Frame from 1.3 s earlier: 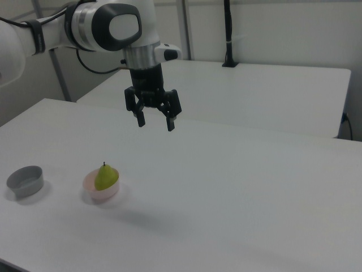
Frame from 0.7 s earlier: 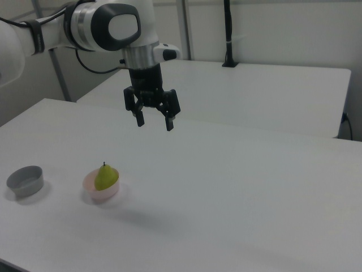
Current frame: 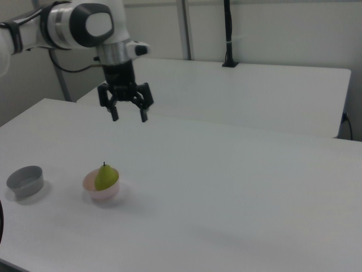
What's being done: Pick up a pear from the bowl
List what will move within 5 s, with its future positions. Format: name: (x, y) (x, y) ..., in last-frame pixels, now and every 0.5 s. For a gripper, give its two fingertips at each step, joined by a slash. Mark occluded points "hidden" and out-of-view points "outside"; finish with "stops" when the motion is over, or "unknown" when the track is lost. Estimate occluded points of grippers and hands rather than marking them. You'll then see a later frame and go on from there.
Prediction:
green pear: (106, 178) (106, 178) (106, 178) (106, 178) (106, 178) (103, 170) (99, 163) (102, 159) (125, 168) (149, 177) (163, 184)
gripper: (145, 121)/(118, 121) (112, 120)/(85, 122) (110, 148)/(84, 150) (115, 166)/(88, 167) (115, 177)/(93, 179) (114, 179)/(95, 181) (113, 175)/(94, 178) (106, 153)/(86, 155) (146, 153)/(125, 153) (167, 170)/(147, 170) (173, 188)/(153, 188)

